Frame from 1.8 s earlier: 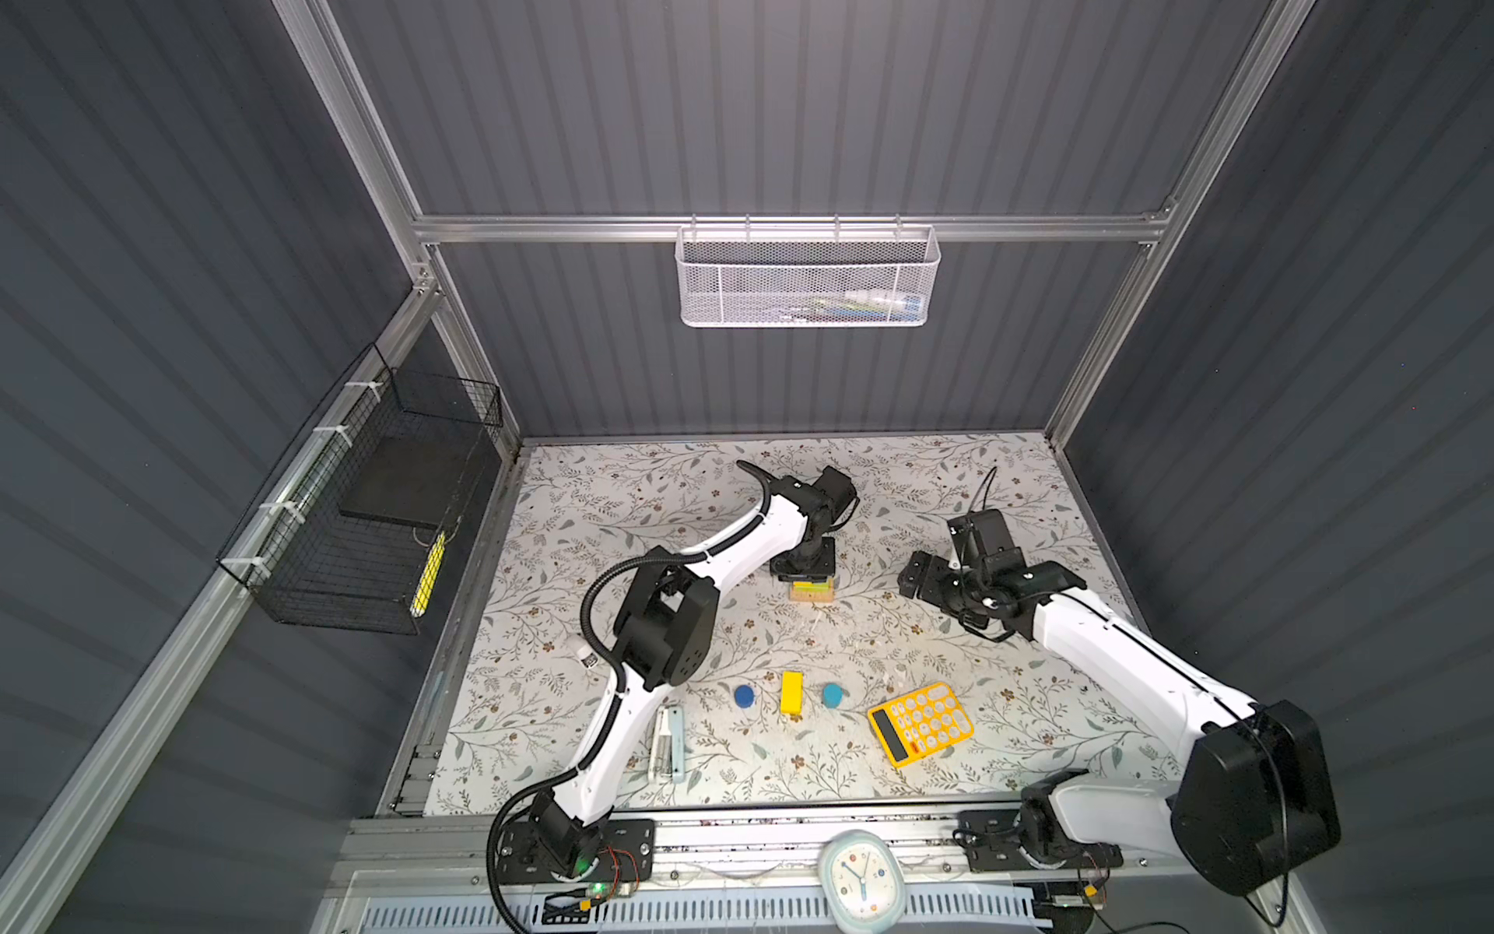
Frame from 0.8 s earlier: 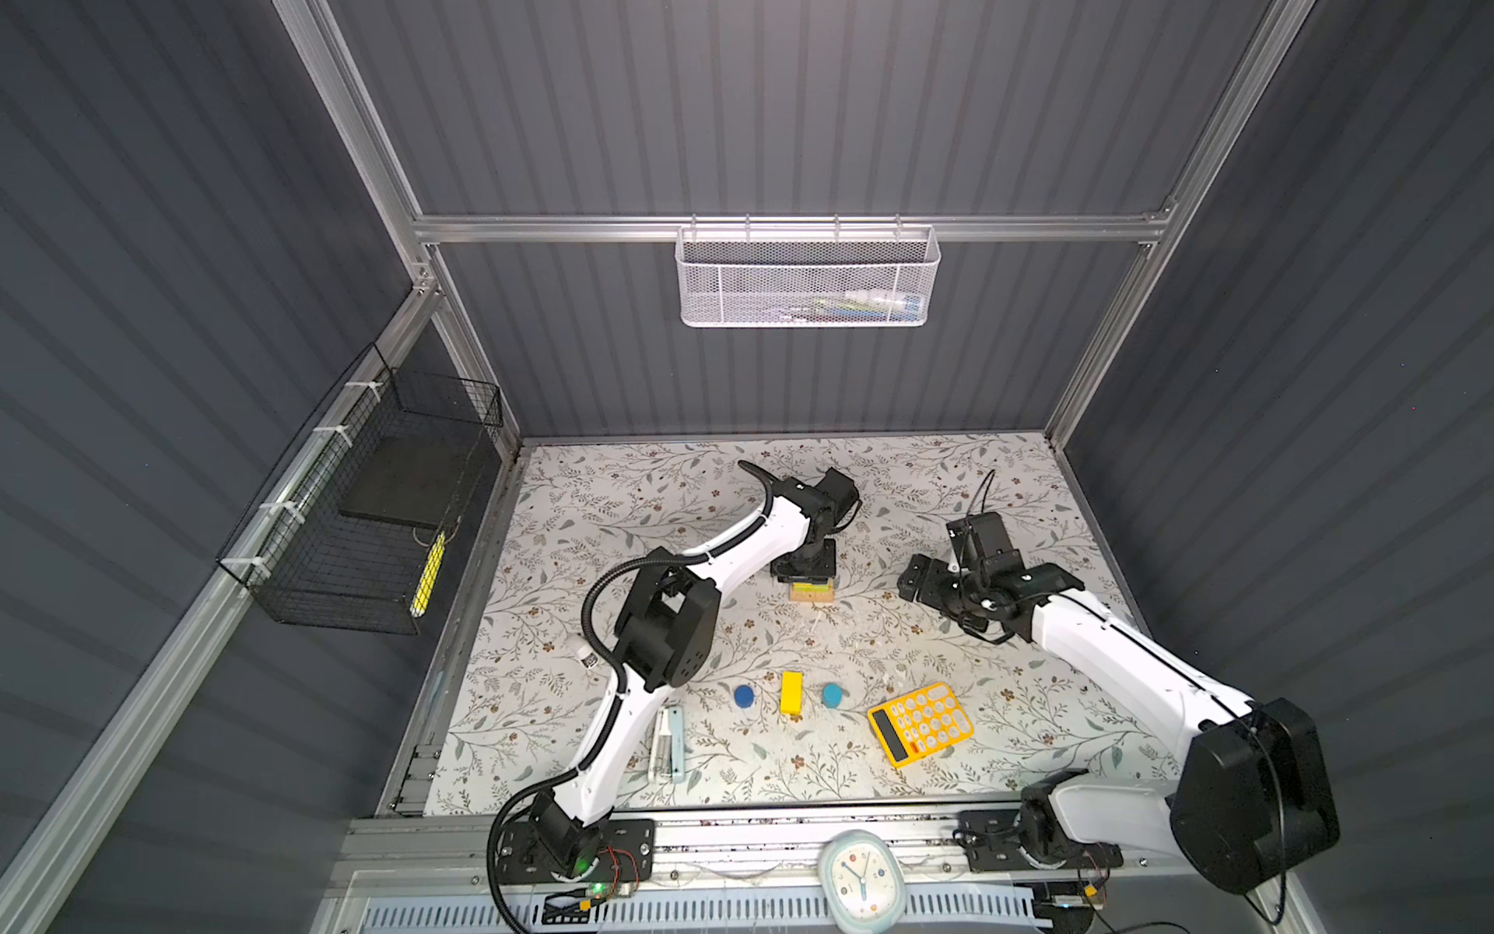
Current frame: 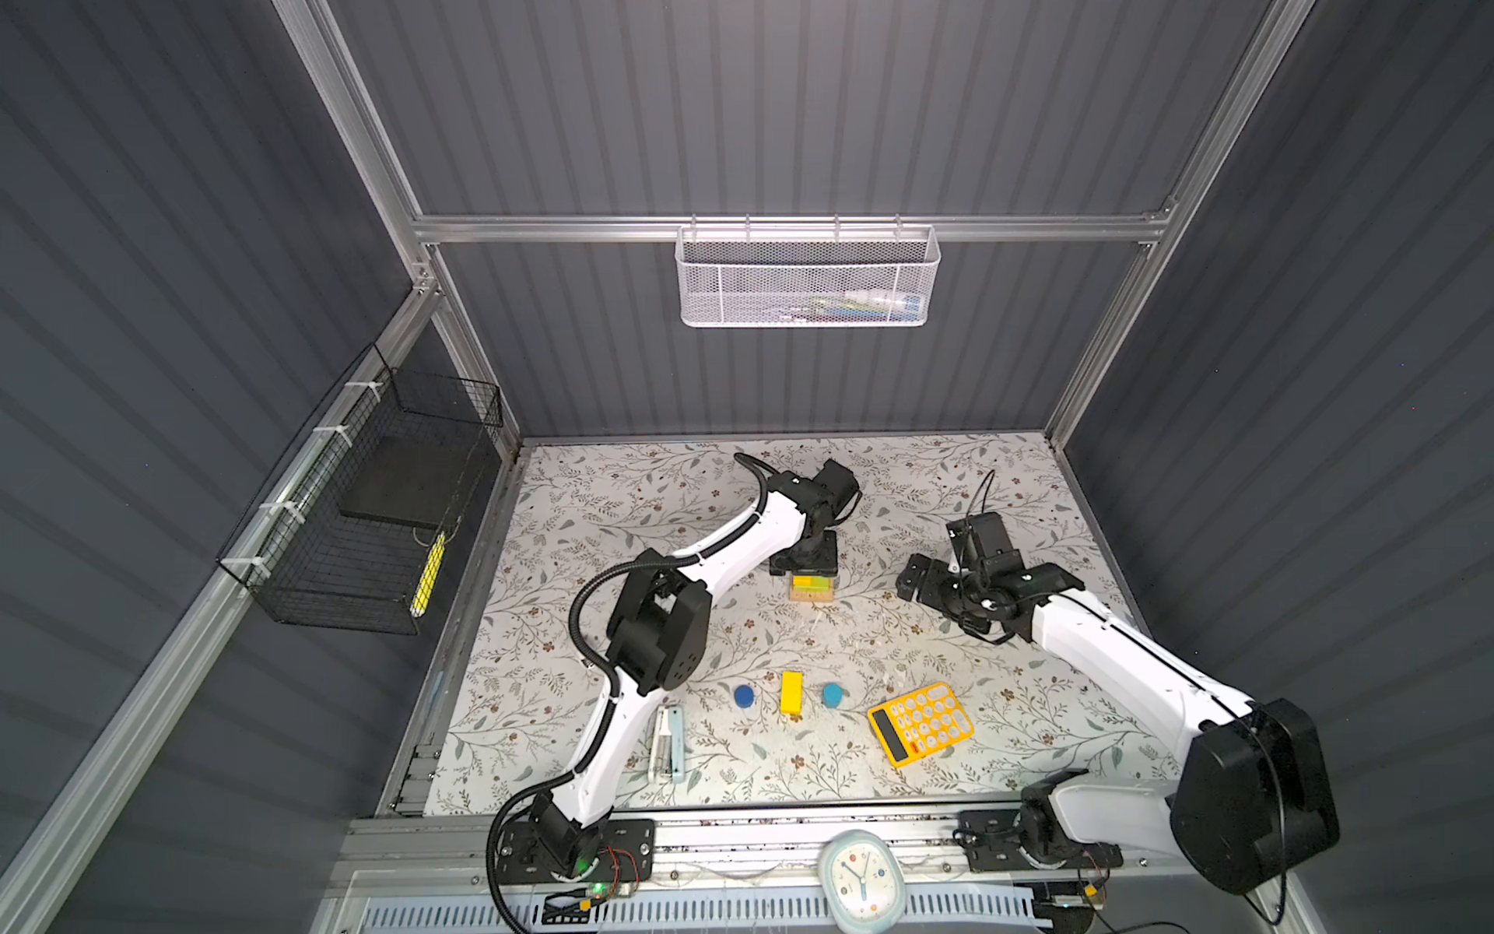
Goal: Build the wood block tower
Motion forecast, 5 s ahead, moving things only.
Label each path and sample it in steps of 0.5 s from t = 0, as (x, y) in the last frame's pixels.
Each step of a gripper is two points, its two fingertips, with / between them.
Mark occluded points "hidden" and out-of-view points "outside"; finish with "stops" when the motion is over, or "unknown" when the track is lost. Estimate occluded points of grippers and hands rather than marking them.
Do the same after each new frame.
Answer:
robot's left gripper: (788, 571)/(823, 572) (784, 536)/(826, 536) (712, 538)/(756, 532) (642, 551)/(696, 539) (591, 569)/(646, 550) (566, 578)/(624, 556) stops
robot's right gripper: (899, 581)/(951, 605) (896, 572)/(948, 597) (836, 554)/(887, 567) (753, 568)/(804, 568) (703, 613)/(753, 601) (677, 645)/(720, 615) (675, 662)/(706, 625) (674, 659)/(701, 619) (676, 653)/(699, 619) (680, 654)/(699, 627) (689, 653)/(702, 636)

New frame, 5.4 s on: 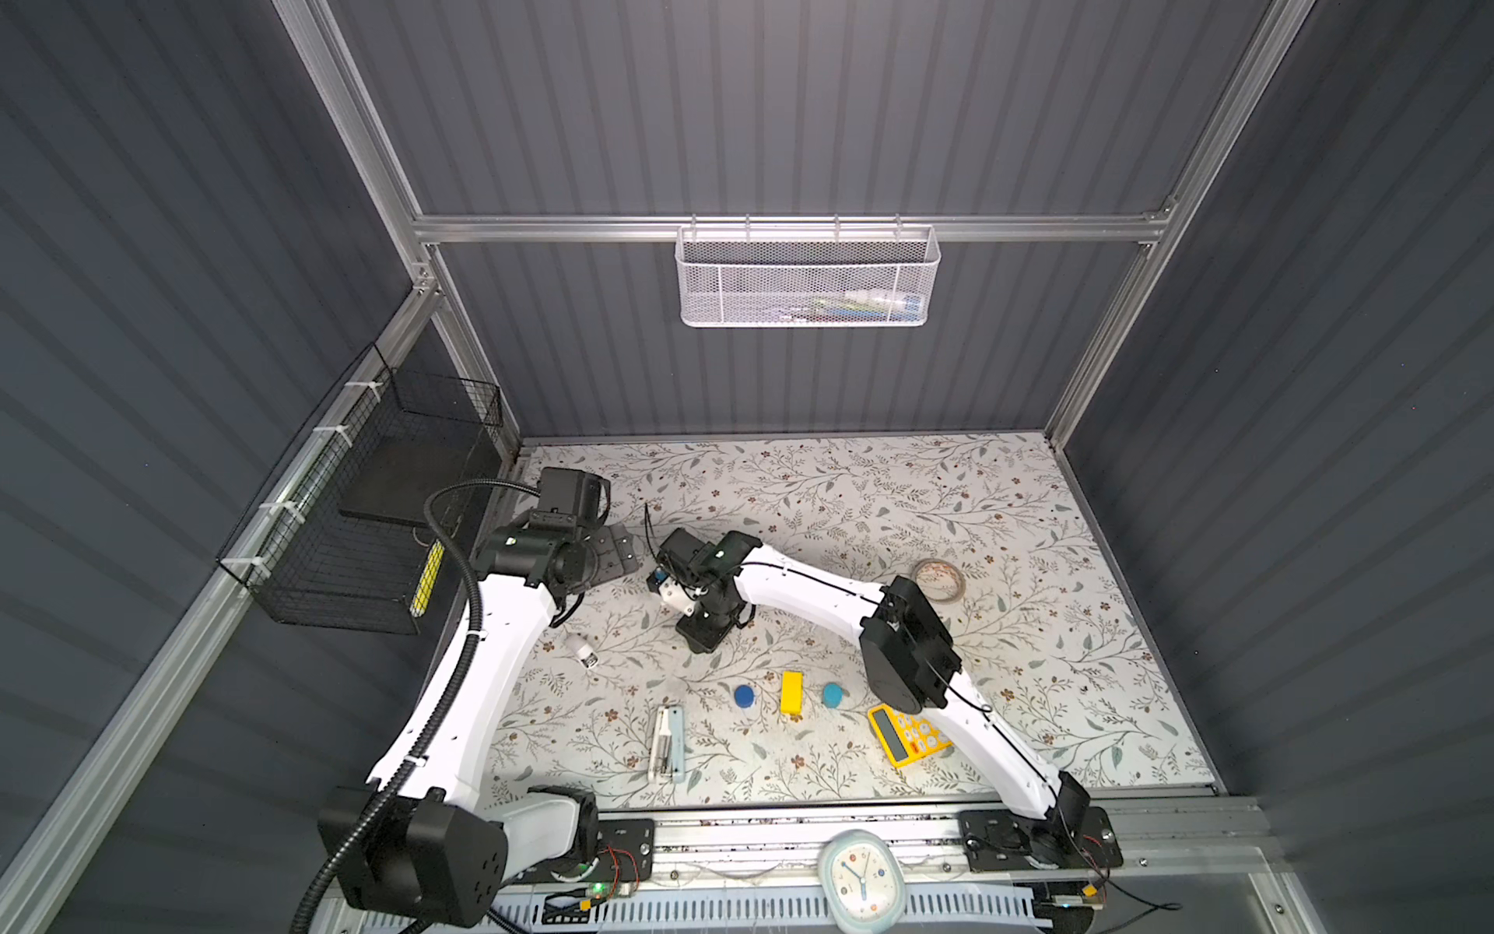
robot's left gripper: (558, 577)/(619, 554) (560, 574)/(620, 552) (561, 575)/(621, 553) (570, 575)/(626, 555) (579, 576)/(633, 557) stops
robot's right gripper: (693, 652)/(704, 639) (704, 644)/(717, 632) (719, 602)/(736, 594) (797, 588)/(815, 585) (821, 576)/(839, 576) stops

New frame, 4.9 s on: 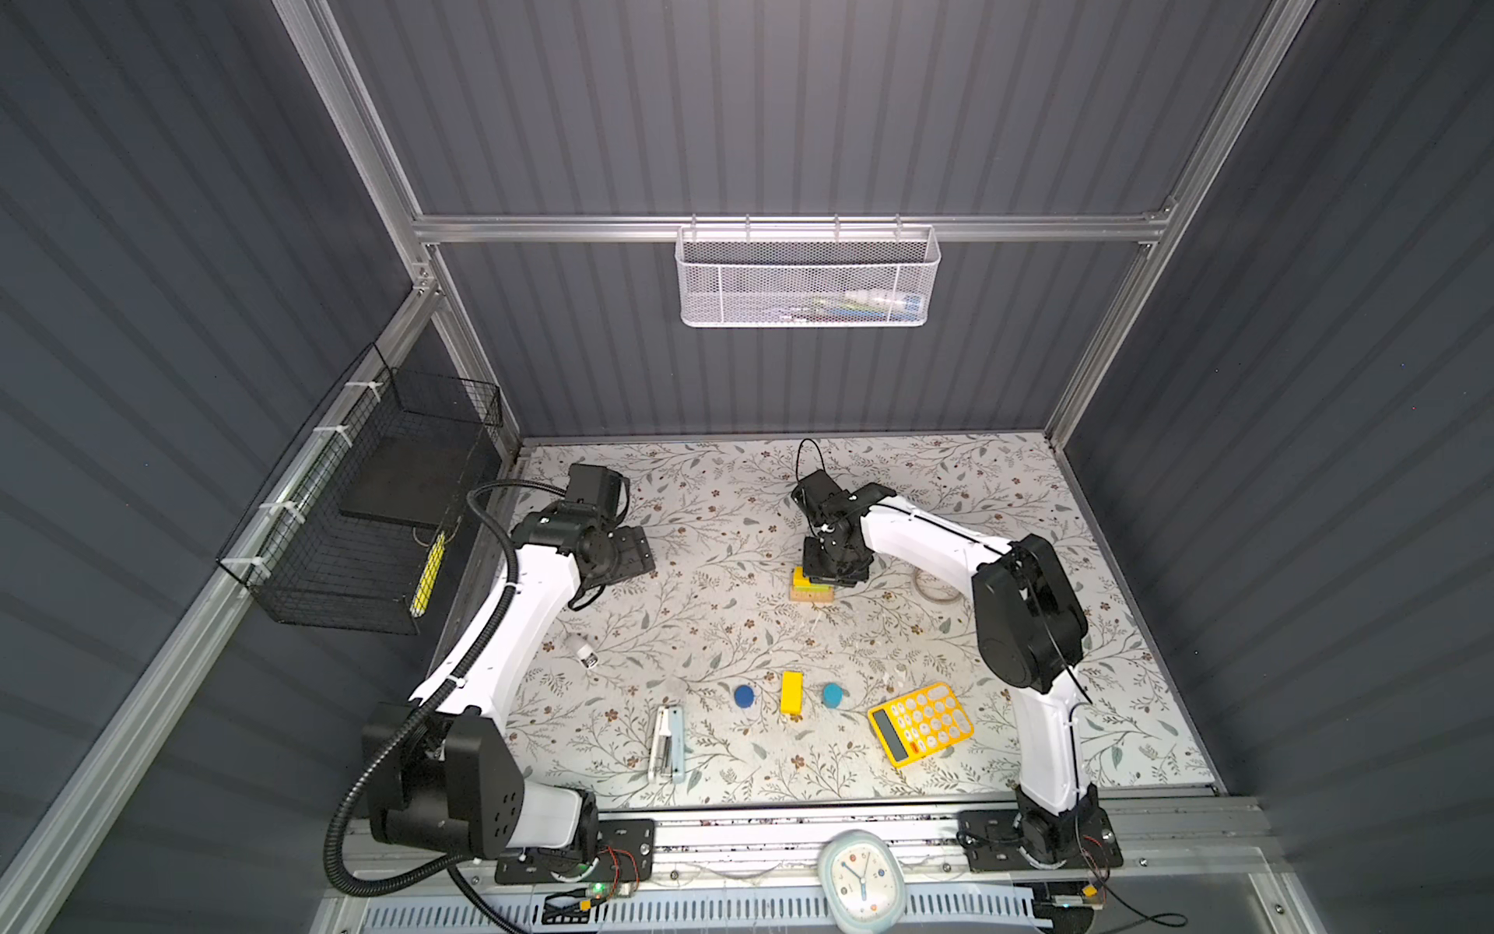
robot's left gripper: (588, 578)/(639, 559) (588, 577)/(639, 559) (588, 578)/(639, 559) (588, 577)/(639, 559) (588, 577)/(639, 559) (589, 578)/(640, 559) (617, 569)/(663, 551) (697, 554)/(741, 544) (756, 557)/(795, 549) (774, 555)/(800, 549) (784, 564)/(803, 559)
robot's right gripper: (816, 579)/(833, 581) (815, 580)/(832, 581) (813, 580)/(833, 582) (812, 579)/(834, 582) (812, 579)/(835, 581) (813, 571)/(838, 574) (815, 554)/(858, 561) (834, 552)/(888, 564) (840, 559)/(881, 577) (824, 553)/(857, 576) (819, 549)/(847, 576)

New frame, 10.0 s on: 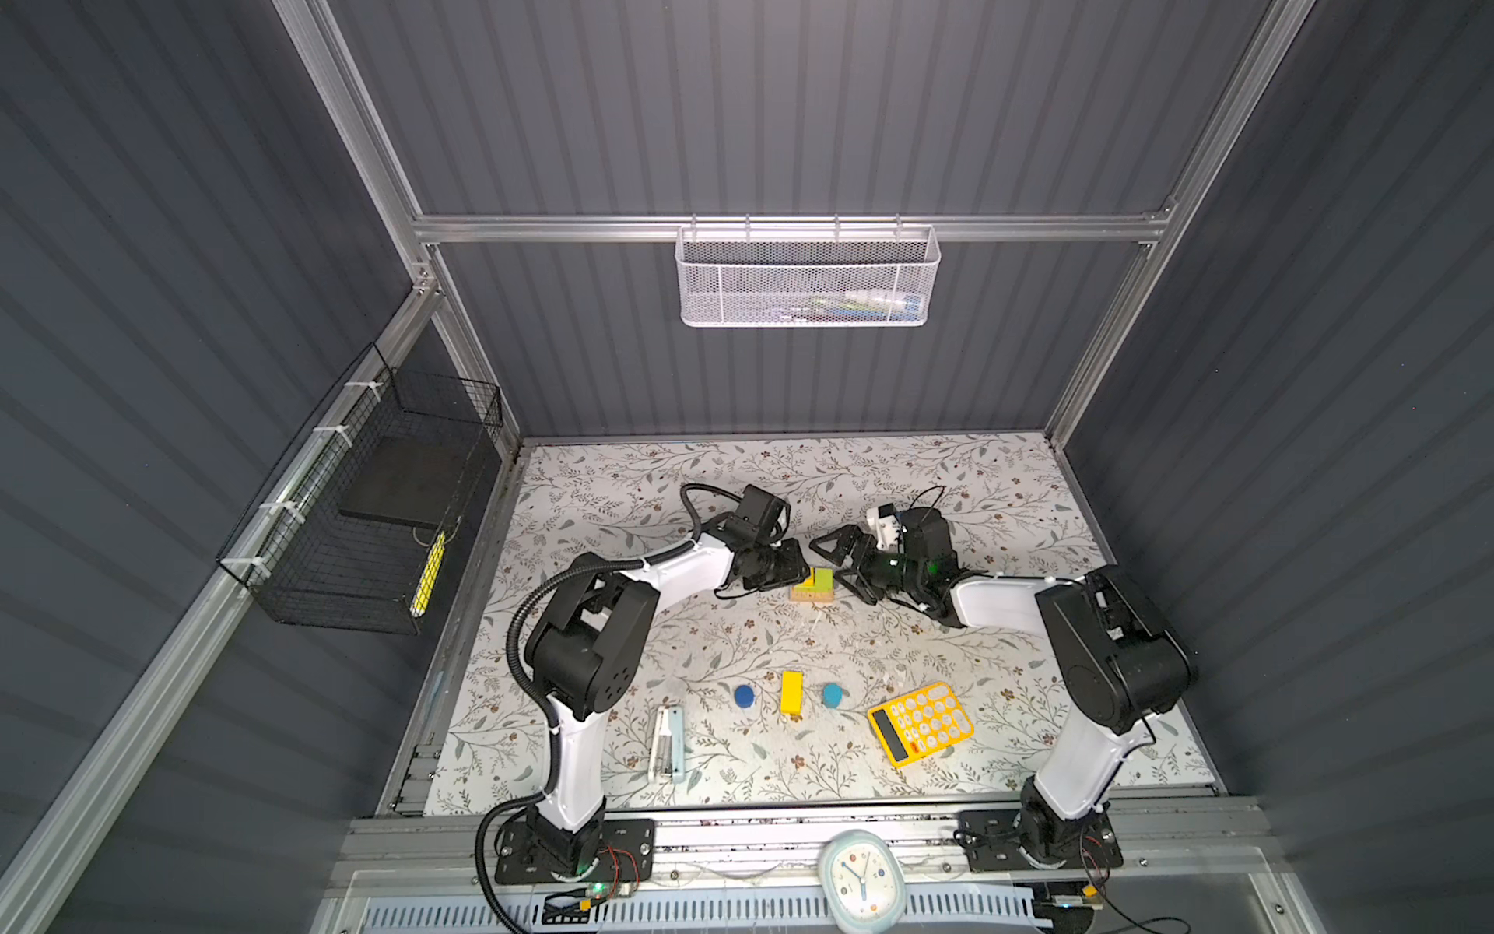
robot's left gripper: (792, 577)/(810, 573) (792, 577)/(810, 573) (790, 577)/(812, 572) (791, 577)/(811, 572) (793, 575)/(810, 571) (794, 573)/(812, 568) (793, 566)/(814, 561) (783, 547)/(806, 543) (766, 553)/(790, 549) stops
robot's right gripper: (810, 546)/(833, 575) (808, 543)/(830, 572) (806, 543)/(830, 572) (806, 543)/(830, 573) (806, 544)/(829, 573) (806, 544)/(828, 573) (809, 536)/(831, 565) (846, 528)/(860, 539) (852, 607)/(853, 607) (833, 612)/(834, 613) (823, 594)/(824, 595)

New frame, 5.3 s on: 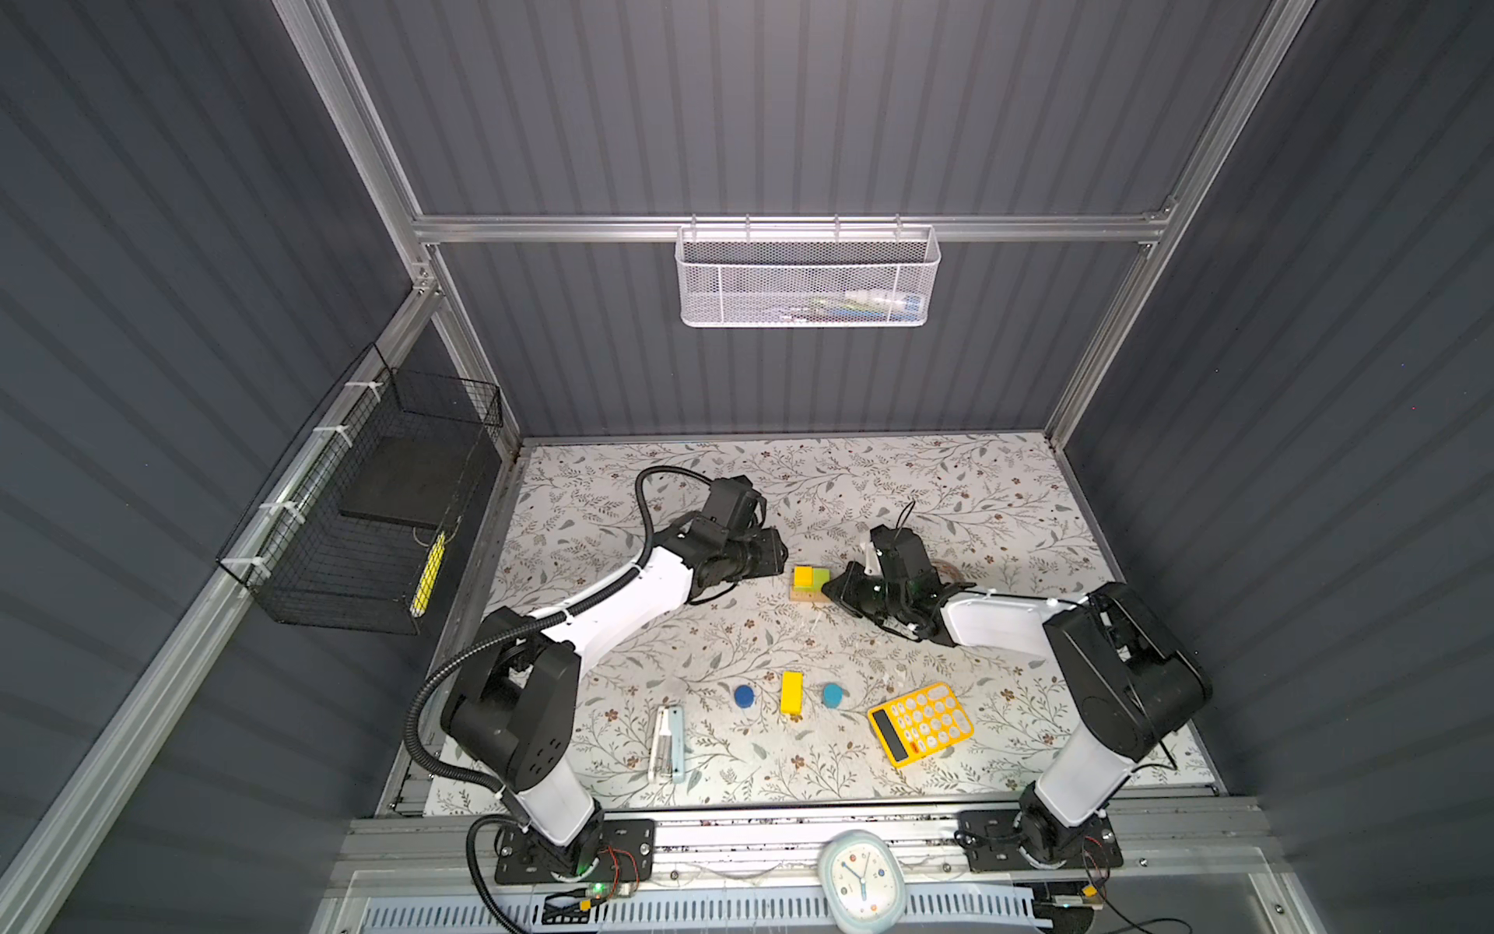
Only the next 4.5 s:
robot's left gripper: (764, 558)/(788, 554) (764, 558)/(788, 554) (764, 558)/(788, 554) (764, 558)/(788, 554) (764, 558)/(788, 554) (764, 558)/(788, 554) (765, 558)/(788, 554) (771, 573)/(799, 572) (774, 650)/(817, 664) (776, 695)/(809, 708)
robot's right gripper: (822, 589)/(823, 590) (822, 588)/(823, 589) (819, 591)/(820, 592) (820, 591)/(821, 592) (818, 587)/(819, 587) (819, 587)/(820, 588) (830, 569)/(831, 570) (878, 562)/(896, 572) (929, 474)/(975, 497) (945, 481)/(987, 509)

